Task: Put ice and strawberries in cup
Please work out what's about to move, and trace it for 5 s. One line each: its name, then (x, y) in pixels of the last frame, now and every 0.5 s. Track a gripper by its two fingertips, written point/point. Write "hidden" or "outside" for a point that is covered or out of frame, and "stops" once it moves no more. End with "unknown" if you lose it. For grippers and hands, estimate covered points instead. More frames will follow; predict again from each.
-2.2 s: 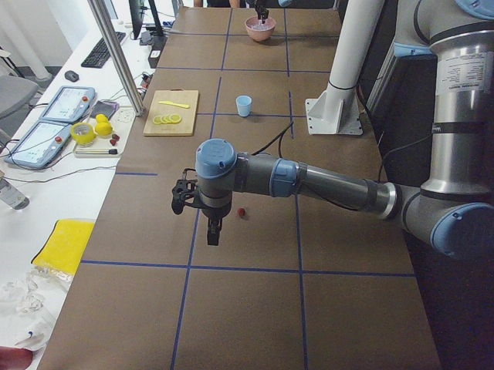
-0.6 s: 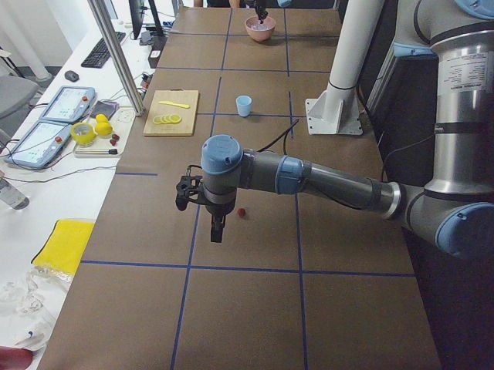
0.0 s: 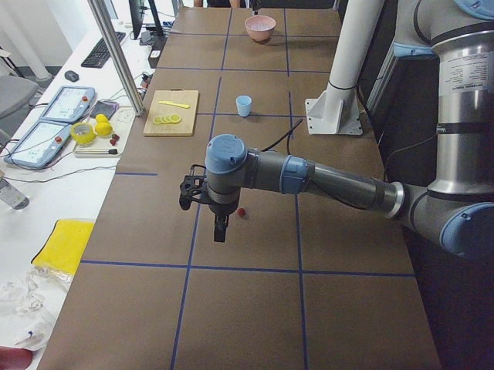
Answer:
clear ice cube: (255, 13) (247, 26) (239, 38) (237, 57) (241, 80) hidden hidden hidden hidden hidden hidden
robot's left gripper: (220, 238)/(224, 211) (221, 239)/(225, 211) (222, 240)/(225, 212) (222, 241)/(226, 213) (222, 241)/(225, 213) (222, 241)/(225, 214) (222, 242)/(225, 214) (222, 242)/(225, 214) (222, 241)/(225, 214) (222, 241)/(225, 213) (222, 228)/(224, 202)
robot's right gripper: (257, 18)/(256, 16) (241, 17)/(240, 15) (235, 37)/(235, 36) (237, 64)/(237, 62) (240, 88)/(240, 85) (245, 99)/(244, 96) (246, 101)/(245, 98) (245, 101)/(245, 98) (246, 102)/(245, 96) (245, 101)/(244, 92) (237, 80)/(236, 70)

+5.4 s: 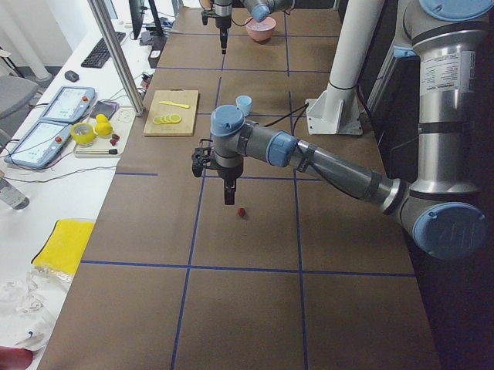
red strawberry: (242, 212) (242, 212) hidden hidden hidden hidden hidden (242, 212) (239, 199) (235, 174) (232, 150)
robot's left gripper: (230, 204)/(232, 181) (239, 199)/(239, 179) (239, 210)/(238, 191) (240, 217)/(239, 198) (240, 218)/(239, 201) (240, 219)/(239, 202) (240, 219)/(239, 203) (240, 219)/(239, 206) (240, 215)/(240, 209) (240, 198)/(239, 192) (231, 154)/(230, 149)
robot's right gripper: (225, 56)/(225, 47) (222, 34)/(220, 26) (223, 25)/(221, 17) stops

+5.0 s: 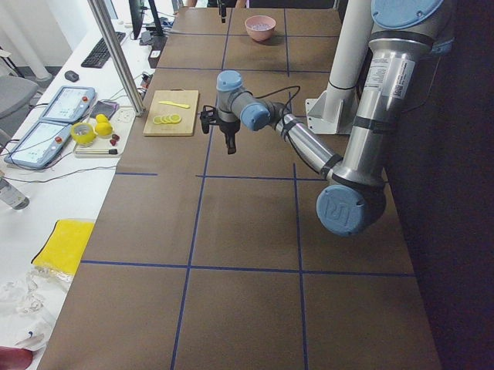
red strawberry: (232, 150) (234, 131) (237, 111) (239, 96) (242, 96) hidden hidden hidden hidden hidden hidden
robot's left gripper: (231, 156)/(230, 150) (234, 123)/(233, 119) (238, 105)/(237, 100) (238, 99)/(236, 95) (241, 100)/(240, 96) (244, 100)/(242, 96) (245, 101)/(241, 90) (234, 105)/(232, 92) (218, 128)/(220, 114) (202, 161)/(208, 144) (197, 225)/(206, 201)
robot's right gripper: (225, 25)/(222, 18) (225, 24)/(223, 17) (226, 24)/(224, 16) (226, 23)/(224, 16) (226, 23)/(224, 16) (226, 23)/(224, 16) (226, 23)/(224, 16) (226, 19)/(224, 11) (231, 9)/(229, 4) (234, 4)/outside (237, 5)/(236, 1)

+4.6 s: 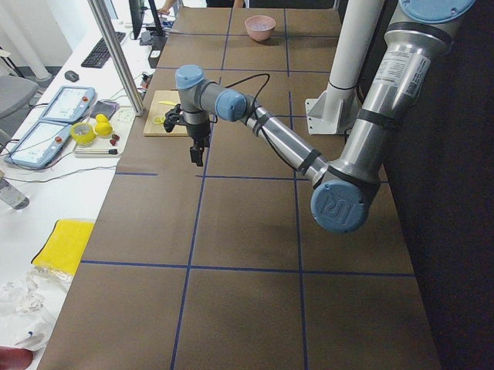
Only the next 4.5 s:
robot's left gripper: (201, 168)/(207, 150) (198, 234)/(206, 210) (201, 271)/(206, 242) (201, 274)/(206, 245) (212, 280)/(216, 251) stops
robot's right gripper: (234, 4)/outside (237, 5)/(236, 1) (237, 5)/(236, 0) (238, 5)/outside (238, 5)/outside (238, 5)/(238, 0) (240, 5)/(239, 0) (244, 5)/outside stops

